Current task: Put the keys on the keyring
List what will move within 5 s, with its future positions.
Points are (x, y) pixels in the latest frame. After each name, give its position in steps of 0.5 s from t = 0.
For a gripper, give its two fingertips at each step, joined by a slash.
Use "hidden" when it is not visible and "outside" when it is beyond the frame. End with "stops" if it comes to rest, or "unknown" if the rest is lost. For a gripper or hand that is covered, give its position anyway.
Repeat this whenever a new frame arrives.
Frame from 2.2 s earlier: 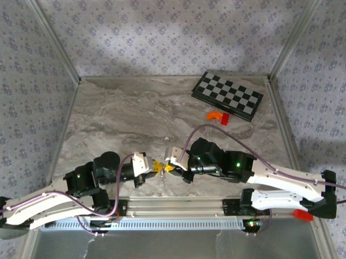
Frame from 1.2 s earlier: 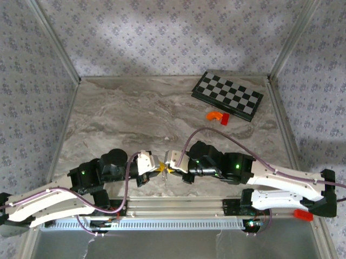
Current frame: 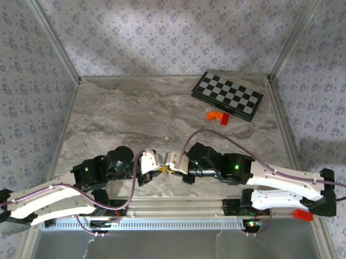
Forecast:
robot's right gripper: (169, 169)/(169, 168) (170, 169)/(170, 168) (169, 169)/(170, 168) (169, 166)/(169, 165) (170, 166)/(170, 163) (170, 165)/(171, 162) (172, 168)/(174, 160) (177, 166)/(178, 157) (173, 171)/(173, 165) (171, 172)/(171, 167) (170, 169)/(170, 169)

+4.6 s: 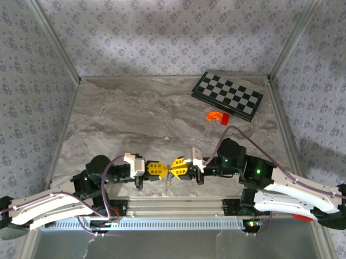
robot's left gripper: (168, 169)/(168, 169) (168, 168)/(168, 168) (164, 160)/(165, 164) (166, 160)/(168, 167) (167, 161)/(168, 167) (169, 166)/(170, 167) (170, 169)/(170, 169) (173, 167)/(173, 167) stops
robot's right gripper: (171, 172)/(171, 167) (171, 169)/(171, 169) (172, 165)/(172, 165) (174, 165)/(174, 165) (174, 168)/(174, 167) (173, 168)/(173, 168) (174, 169)/(174, 166) (175, 167)/(175, 160) (176, 168)/(176, 163) (177, 169)/(177, 164) (177, 171)/(177, 168)

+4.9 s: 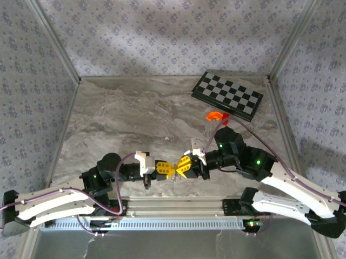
robot's left gripper: (175, 169)/(175, 169) (174, 168)/(174, 168) (171, 161)/(172, 168) (170, 163)/(171, 168) (171, 163)/(172, 168) (172, 164)/(172, 168) (171, 164)/(172, 169) (172, 166)/(172, 167) (171, 166)/(171, 166) stops

